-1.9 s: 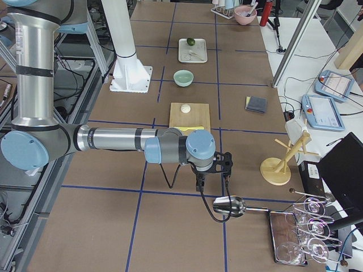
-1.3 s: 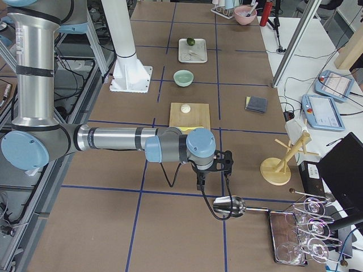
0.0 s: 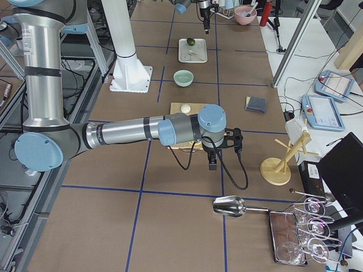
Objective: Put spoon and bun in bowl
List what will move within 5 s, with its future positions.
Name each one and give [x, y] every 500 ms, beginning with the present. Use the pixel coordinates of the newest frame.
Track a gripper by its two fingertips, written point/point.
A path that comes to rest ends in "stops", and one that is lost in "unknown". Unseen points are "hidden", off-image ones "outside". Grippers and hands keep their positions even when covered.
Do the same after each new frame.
white spoon: [194, 54] [194, 54] [194, 54] [194, 54] [194, 54] [194, 54] [197, 50] [201, 48] [202, 51] [203, 54] [203, 56]
robot's left gripper: [207, 30]/[205, 35] [200, 45]/[200, 50] [197, 53]/[196, 59] [196, 55]/[195, 60] [196, 57]/[195, 59] [195, 57]/[195, 58] [196, 53]/[196, 54] [202, 48]/[202, 49] [203, 51]/[204, 52] [201, 57]/[202, 57] [201, 57]/[202, 58]
robot's right gripper: [212, 146]/[212, 165] [212, 141]/[212, 160] [213, 139]/[213, 158] [213, 138]/[213, 157] [213, 138]/[213, 157] [214, 137]/[214, 156] [217, 130]/[216, 148] [216, 115]/[215, 131] [206, 102]/[205, 115] [195, 98]/[193, 110] [188, 102]/[186, 112]

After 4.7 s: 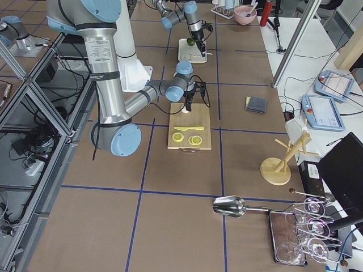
white spoon: [204, 55] [203, 57] [202, 58] [202, 60] hidden hidden [187, 76] stops
round white bun: [185, 108] [185, 108] [185, 108] [187, 106] [190, 101] [192, 95] [194, 88] [187, 77] [184, 73] [184, 74] [184, 77]
robot's left gripper: [201, 57]/[202, 58] [201, 57]/[202, 58] [201, 60]/[201, 60] [197, 65]/[198, 66] [191, 71]/[191, 72] [189, 70]/[191, 71] [194, 57]/[197, 61] [208, 38]/[209, 44] [215, 26]/[214, 33] [218, 17]/[216, 24] [219, 6]/[215, 13]
robot's right gripper: [191, 99]/[189, 111] [186, 102]/[185, 112] [186, 105]/[185, 109] [187, 103]/[187, 104] [190, 100]/[190, 102] [192, 99]/[192, 100] [193, 86]/[193, 88] [186, 74]/[186, 75] [184, 69]/[184, 71] [184, 64]/[183, 73] [185, 64]/[184, 74]

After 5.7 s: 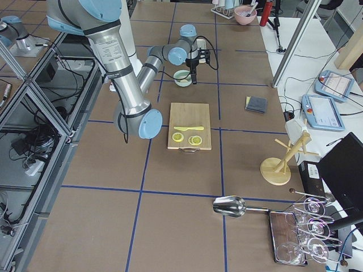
robot's left gripper: outside/[212, 1] outside/[209, 1] outside/[208, 1] outside/[206, 1] outside/[204, 2] stops
robot's right gripper: [196, 76]/[197, 87] [209, 95]/[212, 107] [212, 124]/[217, 139] [209, 154]/[214, 172] [206, 169]/[211, 188] [208, 176]/[211, 196] [212, 174]/[212, 195] [213, 173]/[213, 193] [214, 170]/[214, 190] stops

